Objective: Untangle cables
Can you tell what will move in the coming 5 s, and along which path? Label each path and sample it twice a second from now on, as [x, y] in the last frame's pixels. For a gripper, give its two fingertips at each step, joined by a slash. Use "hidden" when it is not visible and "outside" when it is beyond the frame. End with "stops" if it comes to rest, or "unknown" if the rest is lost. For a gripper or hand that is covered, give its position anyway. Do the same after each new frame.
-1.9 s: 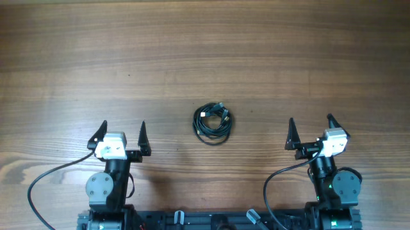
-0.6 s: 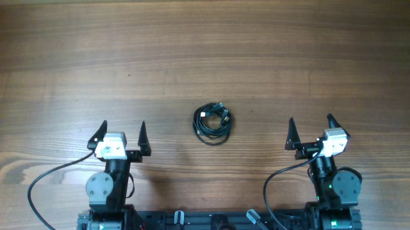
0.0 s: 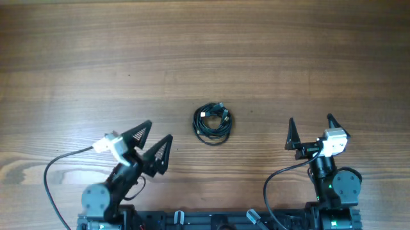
thin black cable: [213, 123] [213, 123] [213, 123] [213, 123] [213, 123] [215, 125] [218, 116] [222, 106] [221, 94] [200, 78] [201, 81]
black cable with silver USB plug: [213, 121] [213, 121] [213, 121] [213, 121] [213, 121] [215, 124] [217, 118] [221, 113] [231, 110] stops
small coiled black cable: [213, 121] [213, 121] [213, 121] [213, 121] [213, 121] [216, 123] [219, 117] [224, 111] [237, 108] stops
robot's left gripper: [150, 122]/[169, 134] [123, 120]/[153, 114] [165, 119]/[197, 110] [184, 121]/[211, 116] [194, 129]/[208, 126] [201, 131]/[207, 129] [204, 128]/[205, 128] [213, 105]/[213, 105] [209, 92]/[209, 92] [180, 83]/[180, 83] [183, 88]/[183, 88]
robot's right gripper: [292, 119]/[327, 115] [292, 119]/[327, 115] [292, 119]/[327, 115] [292, 119]/[327, 115] [292, 119]/[327, 115] [292, 119]/[327, 115] [292, 119]/[327, 115] [292, 119]/[327, 115] [292, 119]/[327, 115] [292, 119]/[327, 115] [283, 129]/[299, 114]

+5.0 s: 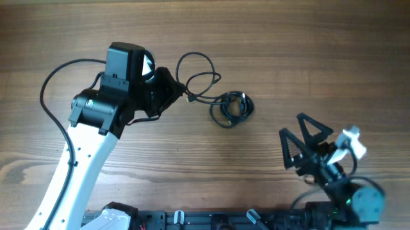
thin black cable: [201, 81] [218, 79] [232, 87] [220, 74] [238, 87] [232, 91] [242, 99] [240, 104] [239, 109] [229, 118] [222, 101]
robot's left gripper: [183, 88]/[183, 88] [195, 86]/[195, 85] [207, 95]/[207, 95] [200, 84]/[200, 84] [214, 92]/[214, 92] [207, 95]/[208, 95] [195, 101]/[203, 95] [174, 111]/[198, 92] [187, 96]/[210, 79] [199, 103]/[213, 79] [185, 91]/[186, 91]
robot's right gripper: [283, 129]/[299, 114] [252, 92]/[262, 104] [255, 85]/[256, 85] [250, 85]/[261, 100] [258, 89]/[258, 89] [251, 75]/[258, 80] [250, 89]/[250, 89] [262, 88]/[262, 88] [247, 98]/[247, 98] [230, 114]/[230, 113] [246, 92]/[246, 92]

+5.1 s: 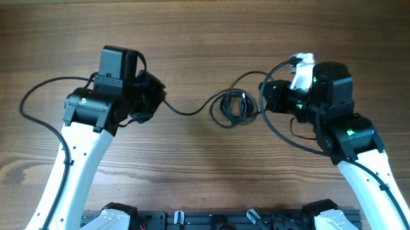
thin black cable: [221, 97] [217, 93] [202, 96] [199, 104] [197, 112] [197, 115] [200, 102] [244, 62] [317, 54] hidden [346, 43]
robot's left gripper: [163, 94]/[163, 94] [94, 101]/[94, 101] [66, 113]/[66, 112] [92, 105]/[92, 105] [128, 85]/[128, 85] [147, 89]/[147, 89] [148, 88]/[149, 87] [140, 98]/[156, 75] [135, 101]/[152, 77] [131, 101]/[149, 77] [131, 103]/[149, 80]
robot's right gripper: [262, 85]/[263, 85] [347, 81]/[347, 82] [327, 78]/[327, 78] [308, 75]/[310, 76] [256, 76]/[273, 69] [219, 123]/[233, 106] [223, 112]/[223, 112] [243, 29]/[243, 29] outside outside [355, 9]/[379, 28]

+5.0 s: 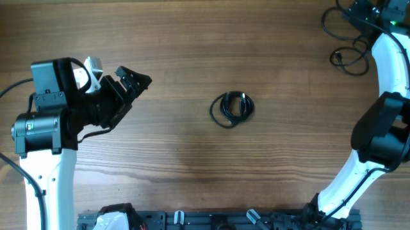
thin black cable: [346, 43] [347, 43] [350, 41] [346, 44] [345, 43] [344, 41] [344, 39] [351, 34] [360, 29] [362, 28] [357, 23]
robot's right gripper: [355, 9]/[379, 28] [353, 55]/[369, 70] [388, 24]/[388, 25] [344, 10]/[347, 37] [349, 20]/[363, 42] outside [369, 30]/[369, 54] outside [354, 20]/[360, 47] [371, 51]/[371, 52] [357, 44]/[357, 44]

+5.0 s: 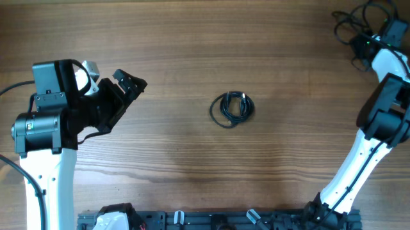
black cable with silver USB plug: [232, 109] [232, 109] [232, 109] [232, 109] [231, 108] [230, 106] [230, 104] [236, 113] [253, 125] [252, 121] [244, 98]
small coiled black cable: [238, 107] [238, 107] [238, 107] [238, 107] [237, 106] [234, 105] [231, 102] [234, 113] [246, 130] [246, 129] [244, 118]
robot's left gripper: [125, 108]/[145, 83] [121, 111]/[142, 85] [116, 124]/[138, 98] stops
robot's right gripper: [357, 44]/[357, 44] [369, 27]/[380, 53] [225, 114]/[252, 110] [226, 118]/[236, 114] [230, 118]/[232, 117] [224, 95]/[224, 95] [224, 97]/[225, 97] [226, 103]/[231, 102] [260, 97]/[289, 97] [264, 129]/[282, 129] [273, 131]/[273, 131]

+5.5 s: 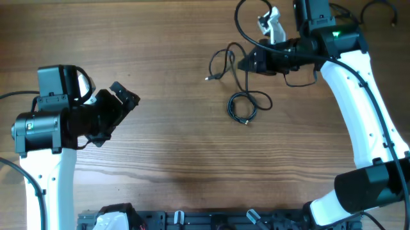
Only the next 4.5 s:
black cable with silver USB plug: [237, 74] [223, 81] [209, 88] [195, 95] [183, 95] [177, 89] [180, 75] [227, 73] [304, 79] [381, 85]
robot's left gripper: [115, 124]/[138, 98] [115, 124]/[138, 98] [115, 125]/[138, 98] [116, 119]/[138, 93] [134, 106]/[153, 81] [140, 104]/[141, 102] [120, 111]/[120, 111] [135, 91]/[149, 69] [120, 106]/[141, 83] [120, 106]/[140, 83]
robot's right gripper: [239, 66]/[240, 66] [232, 43]/[232, 43] [215, 58]/[215, 59] [188, 76]/[188, 76] [183, 78]/[183, 78] [182, 79]/[182, 79] [189, 58]/[189, 58] outside outside outside

